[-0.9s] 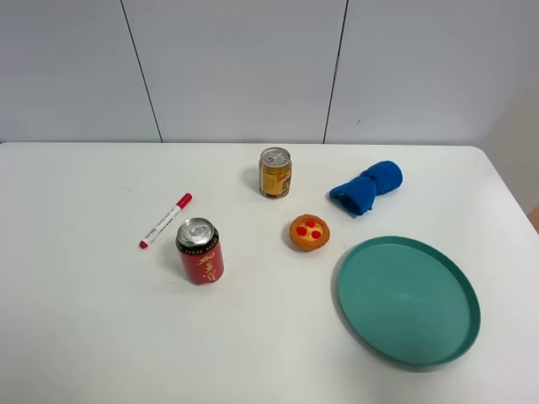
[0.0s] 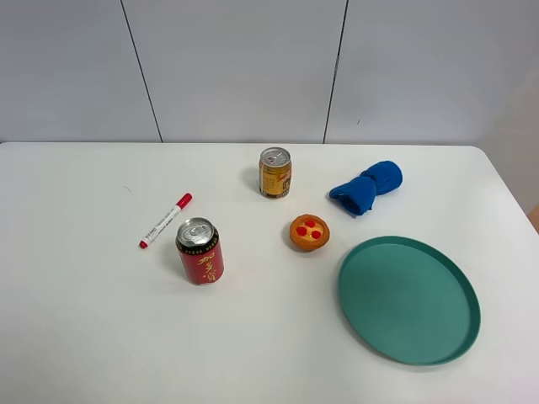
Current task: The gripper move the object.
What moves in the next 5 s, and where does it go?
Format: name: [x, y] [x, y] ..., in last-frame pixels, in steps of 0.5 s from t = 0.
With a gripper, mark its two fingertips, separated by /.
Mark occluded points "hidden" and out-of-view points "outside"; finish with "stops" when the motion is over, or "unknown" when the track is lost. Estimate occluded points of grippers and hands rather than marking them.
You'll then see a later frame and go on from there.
rolled blue cloth: [367, 187] [367, 187] [367, 187] [367, 188] [367, 189] [366, 186] [339, 56] [164, 84] [125, 188] [109, 272] [121, 294]
black robot gripper: outside [435, 72]/[489, 106] [382, 129]/[424, 162] [374, 148]/[404, 172] [367, 168]/[385, 183] [363, 175]/[374, 184] [334, 43]/[342, 40] [151, 88]/[159, 78] [112, 194]/[121, 181] [95, 278]/[106, 263] [109, 300]/[119, 285]

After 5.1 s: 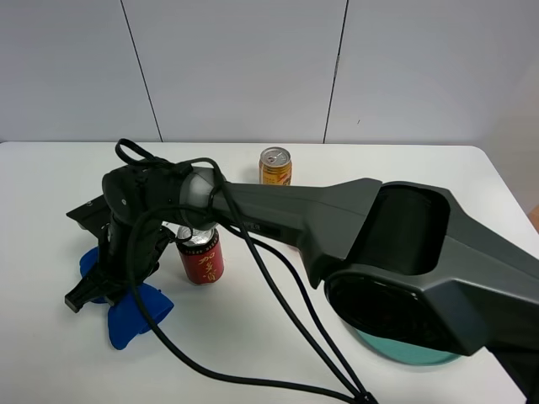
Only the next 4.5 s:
black robot gripper: [111, 303]/[121, 288] [116, 311]/[128, 294] [93, 321]/[147, 276] outside outside outside outside outside outside outside

